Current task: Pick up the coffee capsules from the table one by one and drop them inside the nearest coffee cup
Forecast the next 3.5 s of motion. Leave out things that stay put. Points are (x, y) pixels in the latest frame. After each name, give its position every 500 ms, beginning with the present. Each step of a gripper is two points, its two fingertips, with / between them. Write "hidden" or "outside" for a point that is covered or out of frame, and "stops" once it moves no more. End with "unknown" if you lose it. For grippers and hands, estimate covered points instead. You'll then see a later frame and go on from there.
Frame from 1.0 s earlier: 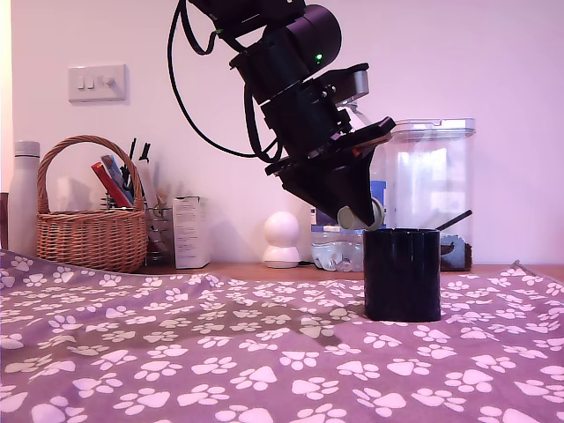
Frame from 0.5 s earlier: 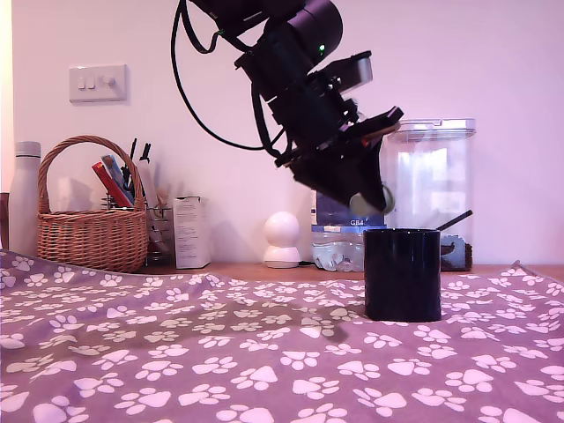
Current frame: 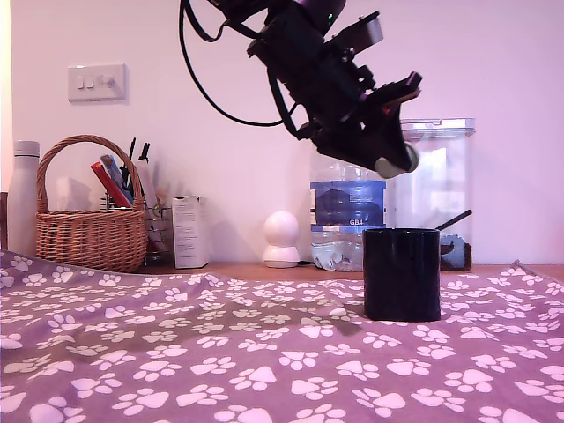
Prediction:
pale green coffee capsule: (397, 161) (398, 183) (399, 205) hidden hidden hidden hidden hidden
black robot gripper: (410, 171)/(400, 173) (410, 193)/(400, 194) (410, 216)/(399, 215) (418, 216)/(392, 217) (420, 192)/(391, 195) (411, 142)/(405, 143) (396, 75)/(389, 77) (387, 34)/(380, 37)

